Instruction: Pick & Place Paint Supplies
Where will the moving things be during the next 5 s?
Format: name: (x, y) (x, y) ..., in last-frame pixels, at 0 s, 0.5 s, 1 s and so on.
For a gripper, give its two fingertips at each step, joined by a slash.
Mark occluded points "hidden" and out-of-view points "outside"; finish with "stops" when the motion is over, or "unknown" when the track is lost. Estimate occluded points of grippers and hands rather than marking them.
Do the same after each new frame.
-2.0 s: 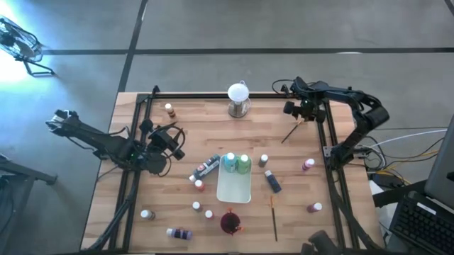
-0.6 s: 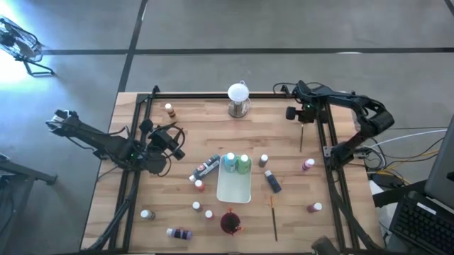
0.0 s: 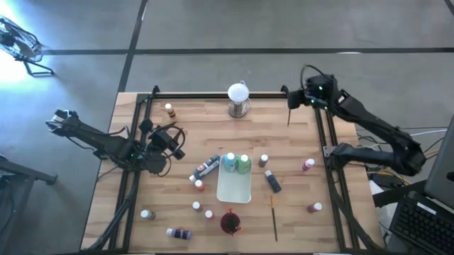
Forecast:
black paintbrush with orange tip: (290, 108) (283, 101) (280, 104) (266, 152) (255, 184) (242, 201) (236, 218) (234, 224) (233, 221) (232, 218) (234, 216)
robot's right gripper: (291, 93)/(291, 93) (283, 87)/(283, 87) (279, 96)/(279, 96) (267, 147)/(267, 147) (261, 179)/(261, 179) (242, 199)/(242, 199) (239, 216)/(239, 216) (231, 226)/(231, 226) (228, 222)/(228, 222) (230, 217)/(230, 217) (231, 215)/(231, 215)

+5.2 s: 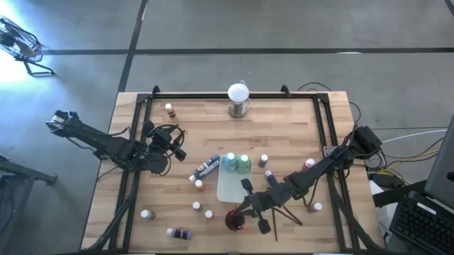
robot's right gripper: (232, 215)/(232, 214) (233, 214)/(232, 211) (238, 213)/(236, 205) (261, 191)/(264, 185) (276, 189)/(281, 184) (278, 188)/(286, 184) (273, 186)/(281, 182) (271, 188)/(279, 184) (269, 200)/(276, 196) stops

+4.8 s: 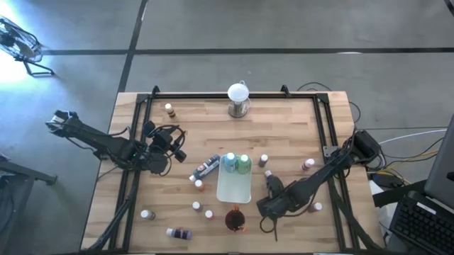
black paintbrush with orange tip: (274, 219) (274, 219) (275, 219) (269, 207) (251, 191) (235, 198) (238, 211) (237, 214) (234, 213) stops
robot's right gripper: (268, 202)/(274, 199) (272, 199)/(274, 198) (271, 205)/(271, 205) (258, 194)/(258, 194) (245, 169)/(245, 169) (233, 200)/(233, 200) (241, 208)/(241, 208) (238, 217)/(238, 217) (231, 214)/(231, 213) (225, 210)/(225, 210) (224, 210)/(224, 210)

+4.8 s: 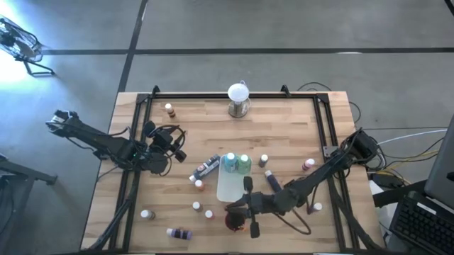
robot's left gripper: (179, 125)/(185, 131) (179, 125)/(185, 131) (179, 125)/(185, 131) (179, 125)/(185, 131) (179, 125)/(185, 131) (179, 125)/(185, 131) (179, 125)/(185, 131) (179, 125)/(185, 131) (185, 137)/(189, 144) (187, 149)/(190, 154) (179, 167)/(181, 172)
robot's right gripper: (225, 209)/(225, 209) (224, 211)/(224, 211) (225, 209)/(225, 208) (224, 218)/(224, 211) (235, 187)/(237, 178) (255, 165)/(259, 154) (270, 141)/(274, 133) (274, 125)/(280, 117) (273, 115)/(279, 107) (278, 113)/(284, 107) (280, 116)/(288, 109)

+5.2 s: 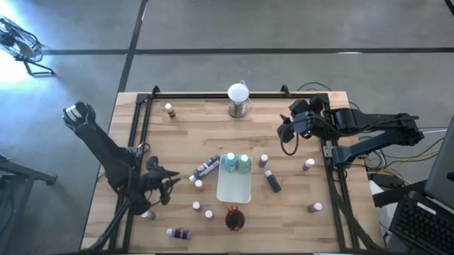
robot's left gripper: (179, 173)/(181, 178) (180, 177)/(182, 187) (183, 179)/(185, 189) (185, 177)/(189, 186) (188, 176)/(192, 186) (190, 175)/(195, 184) (193, 174)/(197, 183) (194, 174)/(198, 184) (194, 173)/(197, 178) (193, 172)/(196, 177) (186, 167)/(187, 172)

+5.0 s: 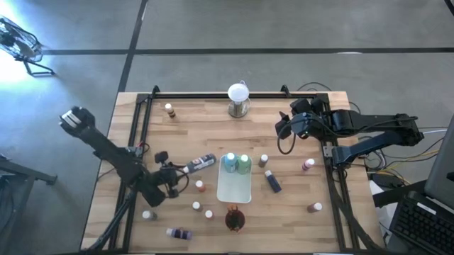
large grey paint bottle: (199, 164) (185, 165) (188, 165) (189, 164) (196, 163) (211, 169) (222, 171) stops
robot's left gripper: (186, 167)/(187, 172) (180, 162)/(181, 168) (181, 162)/(182, 168) (183, 161)/(183, 167) (189, 151)/(189, 158) (208, 162)/(205, 169) (221, 163)/(219, 169) (224, 165)/(221, 171) (225, 160)/(221, 170) (208, 141)/(206, 153) (174, 107)/(182, 113)
robot's right gripper: (280, 112)/(289, 106) (279, 113)/(290, 106) (280, 112)/(289, 106) (277, 112)/(288, 105) (277, 113)/(287, 106) (277, 114)/(287, 107) (275, 117)/(286, 108) (276, 117)/(286, 109) (277, 119)/(286, 112) (275, 123)/(285, 114) (275, 123)/(286, 114)

